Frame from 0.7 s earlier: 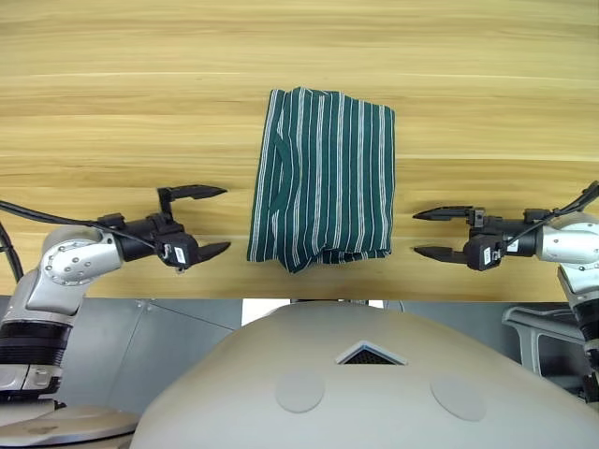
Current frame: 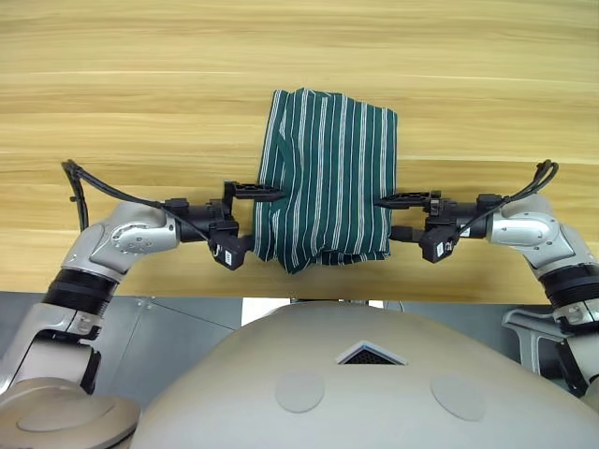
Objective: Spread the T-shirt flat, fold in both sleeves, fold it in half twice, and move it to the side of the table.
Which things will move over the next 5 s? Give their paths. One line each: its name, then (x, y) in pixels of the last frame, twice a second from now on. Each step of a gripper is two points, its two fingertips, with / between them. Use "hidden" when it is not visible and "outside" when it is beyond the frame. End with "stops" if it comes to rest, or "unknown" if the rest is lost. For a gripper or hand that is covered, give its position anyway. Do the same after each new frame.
green striped T-shirt: (326, 180) (323, 183) (321, 186) (320, 193) (319, 169) (316, 154) (314, 137) (305, 133) (304, 130) stops
left gripper: (285, 195)/(278, 240) (284, 215)/(278, 240) (283, 236)/(279, 239) (256, 223)/(256, 218) (267, 178)/(264, 173) (261, 142)/(258, 138) (266, 114)/(262, 109) (262, 123)/(256, 114) (221, 69)/(182, 51) (178, 32)/(116, 11) (137, 55)/(84, 58)
right gripper: (373, 203)/(369, 232) (370, 212)/(368, 229) (366, 221)/(368, 225) (387, 231)/(386, 225) (373, 178)/(373, 173) (373, 152)/(373, 147) (370, 124)/(371, 120) (369, 114)/(376, 107) (365, 104)/(380, 74) (348, 99)/(366, 56) (291, 110)/(296, 90)

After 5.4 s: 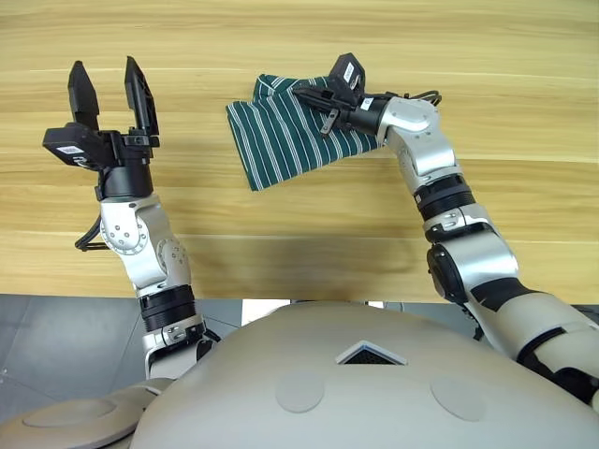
green striped T-shirt: (302, 128) (304, 123) (309, 117) (340, 111) (403, 101) (466, 92) (497, 85) (477, 82) (458, 78) stops
left gripper: (129, 56)/(78, 61) (131, 57)/(78, 61) (133, 56)/(80, 58) (134, 55)/(79, 57) (128, 58)/(73, 60) (123, 61)/(66, 63) (126, 65)/(69, 67) (140, 69)/(85, 70) (154, 74)/(100, 74) (135, 65)/(75, 63) (130, 52)/(71, 50)
right gripper: (292, 91)/(295, 89) (303, 96)/(306, 94) (310, 105)/(312, 102) (338, 109)/(341, 106) (404, 103)/(408, 101) (470, 96)/(475, 95) (512, 79)/(516, 78) (515, 44)/(520, 43) (518, 9)/(523, 7) (523, 47)/(529, 45) (529, 27)/(535, 26)

